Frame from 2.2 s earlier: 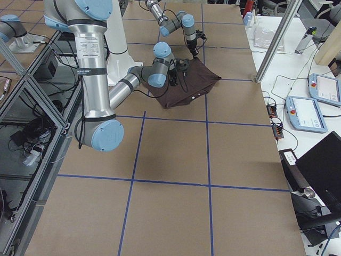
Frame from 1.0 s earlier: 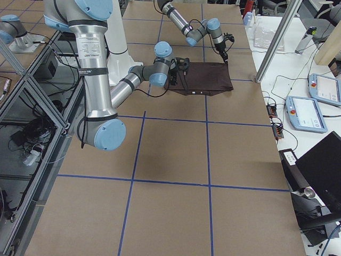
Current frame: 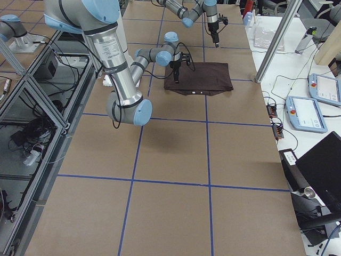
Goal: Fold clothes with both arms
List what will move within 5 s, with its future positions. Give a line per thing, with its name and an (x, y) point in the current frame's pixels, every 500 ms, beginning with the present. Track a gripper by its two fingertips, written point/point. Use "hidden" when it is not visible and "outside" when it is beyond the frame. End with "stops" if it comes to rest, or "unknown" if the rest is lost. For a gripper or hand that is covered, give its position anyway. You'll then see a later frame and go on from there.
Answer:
robot's right gripper: (177, 75)/(177, 83) (174, 81)/(174, 88) (170, 85)/(171, 91) (170, 86)/(171, 92) (171, 90)/(172, 96) (169, 91)/(170, 98) (174, 80)/(176, 88) (176, 83)/(178, 91) (173, 85)/(174, 92) (171, 85)/(172, 93) (171, 87)/(172, 94)

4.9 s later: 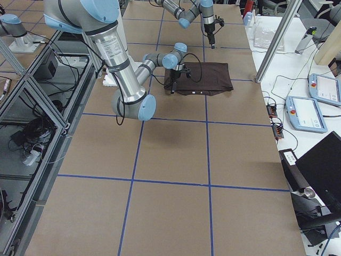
robot's left gripper: (210, 45)/(213, 49) (210, 45)/(213, 49) (210, 45)/(213, 49) (210, 45)/(212, 49) (201, 47)/(204, 51) (177, 53)/(182, 56) (166, 60)/(171, 64) (165, 61)/(170, 65) (166, 63)/(168, 64) (167, 63)/(168, 63) (168, 60)/(168, 60)
robot's right gripper: (171, 86)/(172, 94) (171, 89)/(172, 96) (171, 93)/(172, 101) (174, 88)/(175, 96) (182, 73)/(183, 83) (182, 68)/(182, 79) (182, 69)/(181, 80) (182, 69)/(181, 80) (182, 69)/(181, 80) (182, 69)/(181, 80) (180, 72)/(178, 83)

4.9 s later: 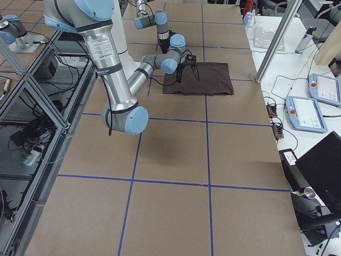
robot's right gripper: (181, 71)/(179, 82) (174, 76)/(170, 85) (169, 81)/(163, 89) (168, 84)/(163, 92) (169, 84)/(163, 92) (169, 83)/(164, 91) (170, 84)/(164, 92) (169, 86)/(164, 94) (169, 86)/(164, 94) (168, 87)/(164, 93) (168, 87)/(165, 91)

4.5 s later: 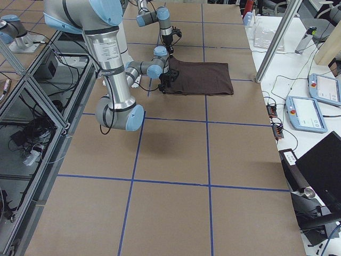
dark brown shirt: (198, 78) (198, 78) (198, 77) (193, 76) (181, 74) (183, 74) (188, 74) (191, 75) stops
robot's left gripper: (171, 58)/(171, 58) (171, 58)/(171, 58) (171, 58)/(171, 58) (170, 55)/(170, 55) (155, 49)/(155, 49) (160, 48)/(160, 48) (185, 50)/(185, 50) (210, 54)/(211, 56) (216, 49)/(221, 53) (214, 40)/(217, 44) (212, 35)/(215, 39)
robot's right gripper: (168, 87)/(164, 93) (168, 87)/(165, 91) (169, 86)/(169, 86) (168, 80)/(168, 80) (157, 74)/(156, 74) (169, 72)/(168, 73) (193, 74)/(193, 75) (213, 80)/(211, 84) (220, 77)/(217, 87) (209, 69)/(209, 79) (186, 70)/(189, 77)

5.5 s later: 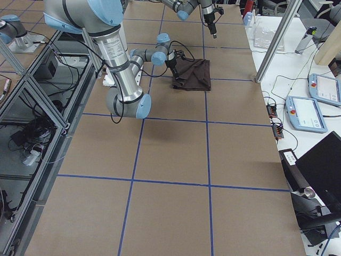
robot's left gripper: (212, 35)/(215, 39) (212, 35)/(215, 39) (212, 35)/(215, 39) (212, 35)/(214, 39) (212, 35)/(215, 39) (212, 35)/(214, 39) (212, 35)/(214, 39) (212, 35)/(215, 39) (212, 35)/(215, 38) (216, 26)/(218, 30) outside/(217, 5)
robot's right gripper: (175, 76)/(178, 80) (178, 77)/(180, 80) (180, 77)/(181, 79) (179, 77)/(181, 79) (179, 77)/(180, 78) (180, 77)/(180, 78) (195, 78)/(195, 78) (209, 82)/(209, 82) (214, 81)/(217, 84) (222, 90)/(228, 98) (216, 121)/(225, 132)

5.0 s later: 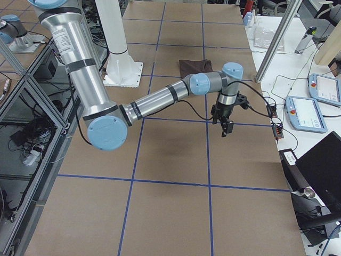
robot's left gripper: outside/(216, 4) outside outside outside/(196, 0) outside stops
robot's right gripper: (214, 124)/(223, 136) (197, 144)/(203, 162) (197, 146)/(201, 164) (190, 154)/(193, 172) (186, 155)/(188, 174) (184, 155)/(185, 174) (183, 160)/(184, 179) (183, 161)/(184, 180) (184, 160)/(185, 179) stops

